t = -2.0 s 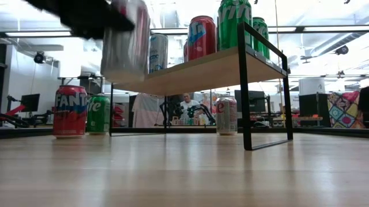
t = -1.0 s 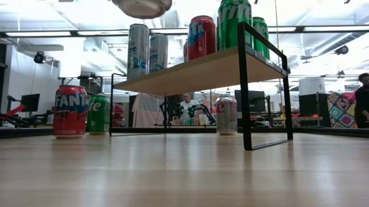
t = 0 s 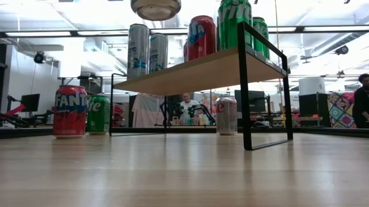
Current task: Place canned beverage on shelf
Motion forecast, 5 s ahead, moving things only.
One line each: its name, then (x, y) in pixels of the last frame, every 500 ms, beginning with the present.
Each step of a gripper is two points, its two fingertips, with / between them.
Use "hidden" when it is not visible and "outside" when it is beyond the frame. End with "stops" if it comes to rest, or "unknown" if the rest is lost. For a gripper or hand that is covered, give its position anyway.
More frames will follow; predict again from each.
silver Diet Coke can: (156, 0) (165, 0) (171, 0) (173, 0) (175, 0) hidden hidden (150, 5) (147, 11) (147, 20) (150, 31)
robot's right gripper: outside outside outside outside outside outside outside outside outside outside/(152, 10) (141, 9)/(157, 18)

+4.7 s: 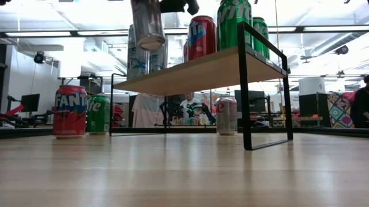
silver Diet Coke can: (148, 23) (151, 37) (152, 42) (148, 25) (140, 0) (136, 0) (136, 3) (146, 16) (155, 32) (165, 38) (166, 41)
robot's left gripper: outside outside outside outside outside outside outside (144, 15)/(151, 8) (151, 36)/(162, 30) (161, 41)/(174, 36) (161, 44)/(173, 40)
robot's right gripper: (137, 0)/(152, 11) (140, 17)/(156, 25) (141, 23)/(157, 29) outside/(155, 0) outside outside outside outside outside outside outside

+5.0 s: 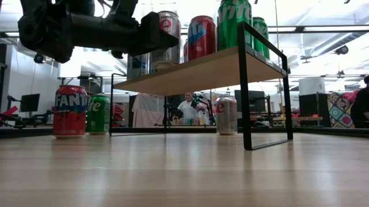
robot's left gripper: (161, 44)/(173, 40) (160, 46)/(174, 42) (161, 51)/(175, 46) (159, 50)/(175, 44) (153, 38)/(169, 31) (139, 10)/(152, 0) (137, 8)/(138, 1) (147, 35)/(147, 35) (151, 44)/(151, 44) (152, 45)/(152, 45) (155, 45)/(155, 45)

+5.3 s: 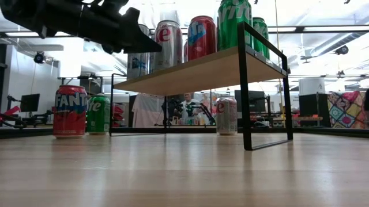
robot's left gripper: (159, 47)/(159, 47) (159, 48)/(159, 48) (160, 50)/(160, 50) (160, 49)/(160, 49) (162, 49)/(162, 49) (159, 53)/(159, 53) (163, 49)/(163, 49) (155, 53)/(155, 53) (159, 50)/(159, 50) (162, 47)/(162, 47) (158, 50)/(158, 50)

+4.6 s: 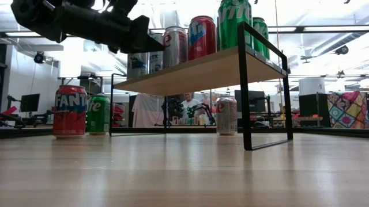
robot's left gripper: (161, 47)/(161, 47) (158, 49)/(158, 49) (161, 47)/(161, 47) (162, 45)/(162, 45) (162, 43)/(162, 43) outside outside outside stops
robot's right gripper: outside outside outside outside outside outside outside outside (249, 19)/(249, 19) (246, 25)/(246, 25) (245, 20)/(245, 20)

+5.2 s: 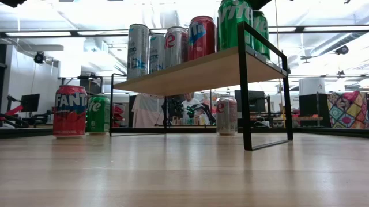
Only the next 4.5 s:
robot's right gripper: (244, 17)/(244, 17) outside outside (221, 1)/(221, 1) (223, 3)/(223, 3) (226, 7)/(226, 7) outside outside outside outside

